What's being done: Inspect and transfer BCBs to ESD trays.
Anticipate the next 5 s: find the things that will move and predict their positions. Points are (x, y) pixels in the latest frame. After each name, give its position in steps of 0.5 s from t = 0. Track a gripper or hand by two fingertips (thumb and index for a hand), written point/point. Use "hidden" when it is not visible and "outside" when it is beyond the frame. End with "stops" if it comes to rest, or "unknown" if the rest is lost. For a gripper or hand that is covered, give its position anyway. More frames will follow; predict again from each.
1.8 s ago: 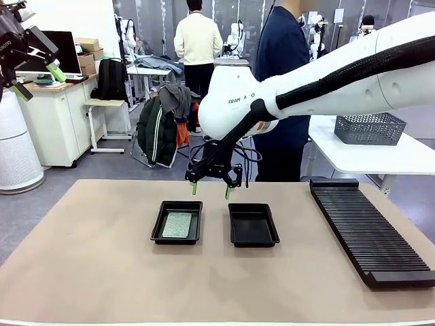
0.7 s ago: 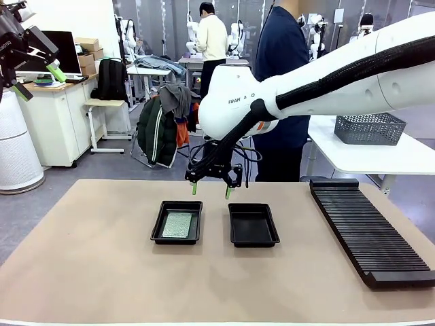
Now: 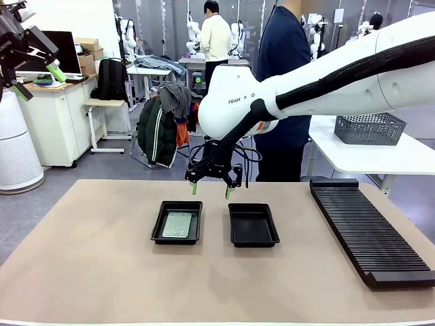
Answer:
robot's left gripper: (63, 84)/(32, 100) (72, 83)/(41, 98) (108, 117)/(77, 128) (141, 160)/(110, 167) (165, 189)/(135, 191) (175, 210)/(147, 209) (173, 218)/(146, 216) (169, 223)/(143, 220) (169, 223)/(143, 220) (169, 226)/(144, 223) (168, 227)/(148, 225)
robot's right gripper: (226, 198)/(196, 193) (226, 198)/(196, 193) (232, 193)/(202, 186) (261, 196)/(234, 181) (276, 203)/(252, 184) (271, 202)/(247, 184) stops

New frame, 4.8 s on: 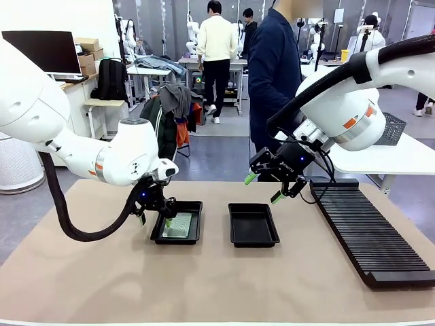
black plastic tray: (177, 222) (177, 222) (176, 222) (176, 222) (176, 223) (176, 223) (165, 217) (147, 205) (122, 199) (88, 202) (63, 204)
green circuit board: (177, 225) (177, 225) (176, 225) (176, 225) (176, 225) (176, 225) (166, 219) (150, 208) (126, 203) (94, 206) (69, 209)
robot's left gripper: (168, 228)/(146, 226) (166, 226)/(150, 224) (162, 227)/(153, 226) (160, 226)/(159, 226) (160, 226)/(159, 226) (161, 226)/(160, 226) (161, 223)/(160, 223) (141, 203)/(141, 203) (104, 204)/(103, 204) (68, 206)/(67, 206) (47, 208)/(46, 208)

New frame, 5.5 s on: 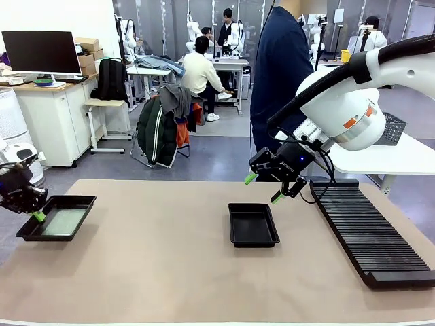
black plastic tray: (58, 218) (61, 230) stops
green circuit board: (65, 222) (67, 234) (68, 235) stops
robot's left gripper: (41, 221)/(40, 221) (44, 234)/(43, 234) (45, 235)/(44, 235) (45, 235)/(44, 235) (51, 235)/(38, 238) (54, 230)/(29, 235) (52, 215)/(24, 218) (52, 195)/(22, 196) stops

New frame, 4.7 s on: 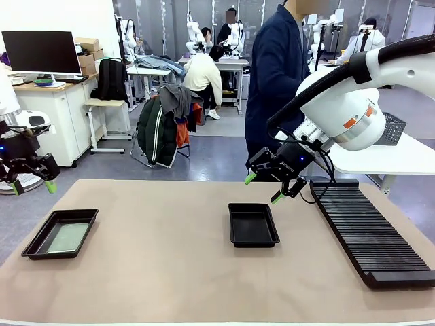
green circuit board: hidden hidden (358, 149) (359, 205) (360, 209) stops
hand on the left: outside (300, 117)/(300, 126) (250, 147)/(256, 151) (243, 148)/(250, 152) (241, 153)/(247, 157) (218, 175)/(215, 178) (227, 181)/(223, 185) (249, 180)/(245, 184) (277, 167)/(273, 170) (297, 163)/(294, 165) (301, 164)/(298, 167)
hand on the right: outside outside (368, 139)/(371, 143) (365, 196)/(367, 200) (366, 202)/(369, 208) (336, 151)/(339, 162) (315, 148)/(319, 149) outside outside outside outside
robot's right gripper: (271, 201)/(247, 183) (271, 201)/(247, 183) (271, 201)/(247, 183) (271, 201)/(247, 183) (271, 201)/(247, 183) (274, 200)/(250, 183) (337, 176)/(315, 171) (408, 122)/(405, 134) (426, 101)/outside (429, 100)/outside (429, 101)/outside

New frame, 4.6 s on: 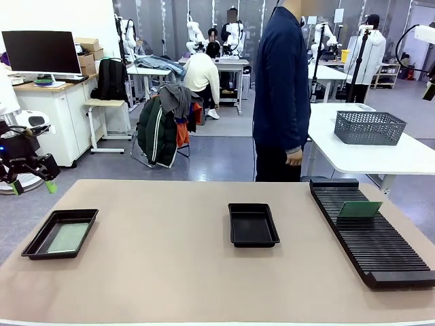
robot's right gripper: (429, 100)/outside (425, 104)/outside (392, 134)/(411, 151) (377, 163)/(394, 181) (364, 178)/(379, 197) (360, 190)/(373, 209) (358, 199)/(370, 218) (357, 199)/(368, 219) (358, 200)/(368, 218) (360, 203)/(367, 217) (359, 205)/(364, 215)

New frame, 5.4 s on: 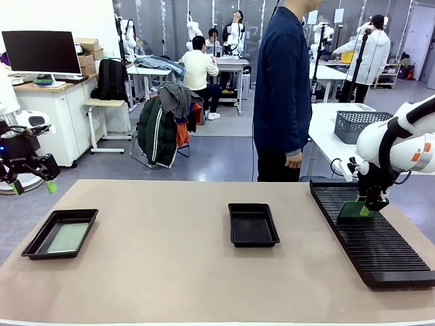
green circuit board: (360, 209) (360, 209) (360, 209) (360, 209) (360, 209) (361, 208) (377, 188) (407, 153) (414, 144) (413, 143) (403, 145)
robot's right gripper: (359, 206)/(363, 214) (361, 209)/(363, 213) (362, 211)/(362, 211) (362, 210)/(363, 211) (362, 210)/(362, 211) (362, 210)/(363, 211) (378, 190)/(379, 190) (411, 155)/(411, 156) (419, 144)/(420, 145) stops

